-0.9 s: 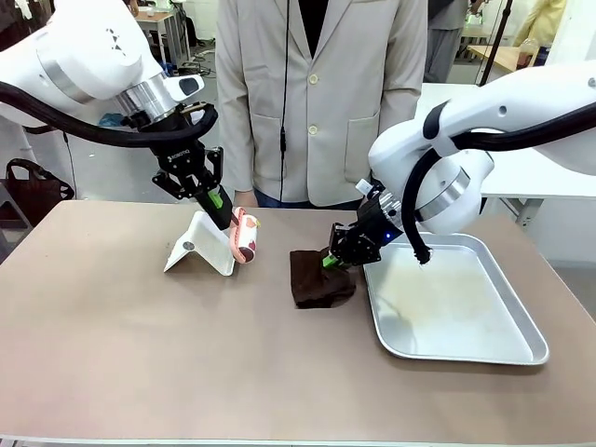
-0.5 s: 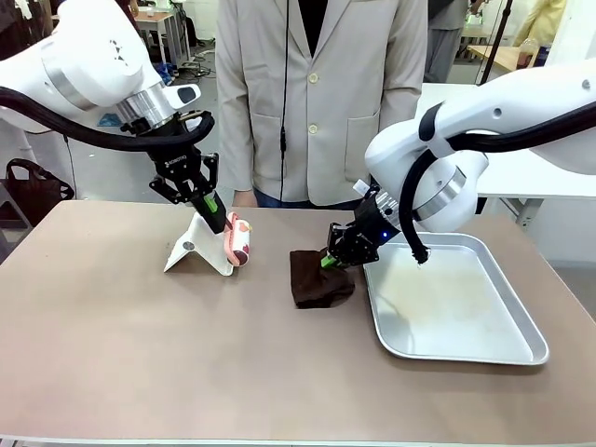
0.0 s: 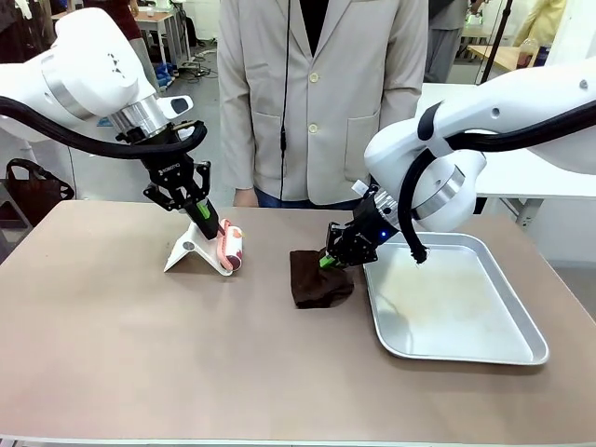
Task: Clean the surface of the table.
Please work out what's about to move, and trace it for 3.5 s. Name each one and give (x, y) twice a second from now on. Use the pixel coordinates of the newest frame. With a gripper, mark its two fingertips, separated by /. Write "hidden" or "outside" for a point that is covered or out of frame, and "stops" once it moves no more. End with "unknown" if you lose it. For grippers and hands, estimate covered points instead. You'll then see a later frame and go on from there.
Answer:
robot's left gripper: (207, 216)/(198, 220) (211, 215)/(191, 222) (208, 201)/(171, 216) (172, 184)/(132, 204) (124, 159)/(99, 198) (60, 195)/(66, 239) (42, 198)/(55, 241) (47, 189)/(59, 234)
robot's right gripper: (326, 267)/(323, 265) (338, 271)/(315, 257) (339, 274)/(315, 258) (343, 266)/(313, 244) (364, 243)/(340, 214) (407, 237)/(410, 192) (465, 234)/(484, 186) (463, 237)/(482, 189)

